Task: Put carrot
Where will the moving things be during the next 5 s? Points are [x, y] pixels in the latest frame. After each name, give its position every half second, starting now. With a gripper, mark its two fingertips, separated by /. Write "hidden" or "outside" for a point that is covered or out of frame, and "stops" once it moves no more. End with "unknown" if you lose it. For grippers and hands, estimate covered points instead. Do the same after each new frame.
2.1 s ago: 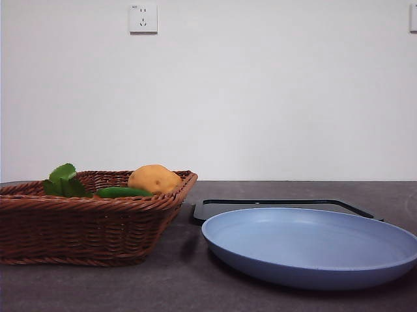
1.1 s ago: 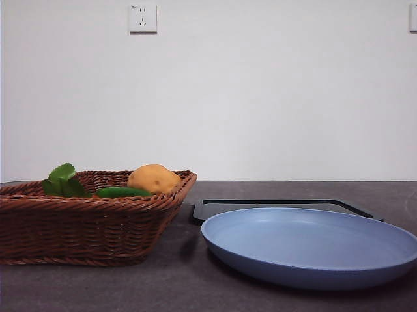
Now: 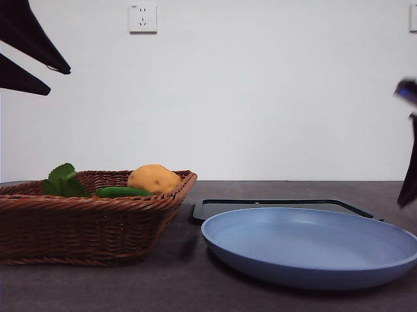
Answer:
toy carrot with green leaves: [90, 199] [90, 199] [90, 199] [86, 199] [80, 200] [144, 108] [234, 102] [295, 174] [299, 190] [268, 177] [260, 192]
blue plate: [311, 247] [316, 243] [326, 206] [329, 179] [330, 176] [330, 176] [330, 178] [330, 190] [313, 202] [279, 186] [274, 203]
left gripper: [70, 72]/[49, 92] [75, 72]/[50, 96] [92, 112]/[60, 127] [98, 164]/[68, 168] [91, 202]/[69, 202] [169, 104]/[147, 105] [262, 92]/[239, 94] [315, 135]/[288, 138] [314, 79]/[279, 95] outside outside
right gripper: [399, 207]/[416, 224] [394, 241]/[413, 252] [411, 200]/[416, 209] [415, 172]/[416, 181] [416, 168]/[416, 178] [416, 168]/[416, 177] [416, 168]/[416, 178] [416, 180]/[416, 189] [390, 193]/[393, 199] [333, 178]/[345, 184] [319, 192]/[347, 205]

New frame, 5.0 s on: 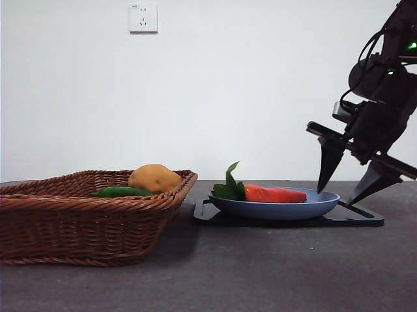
left gripper: outside outside [82, 6]/[78, 10] [18, 56]/[16, 61] [20, 66]/[18, 72] outside outside outside outside outside outside
right gripper: [319, 193]/[347, 205] [349, 113]/[357, 117] [368, 52]/[371, 57] [391, 74]/[393, 81] [392, 74]/[394, 81] [392, 74]/[394, 81] [392, 74]/[394, 81] [392, 74]/[394, 81] [392, 74]/[394, 81] [392, 74]/[394, 81] [395, 69]/[397, 76]

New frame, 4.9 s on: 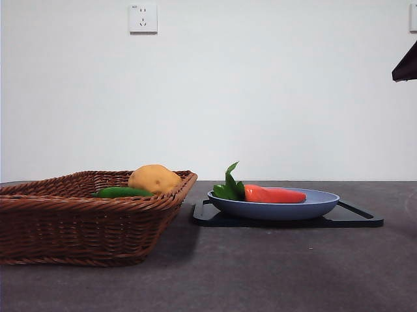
right gripper: [392, 74]/[394, 81] [403, 57]/[405, 64] outside outside outside outside outside outside outside outside outside

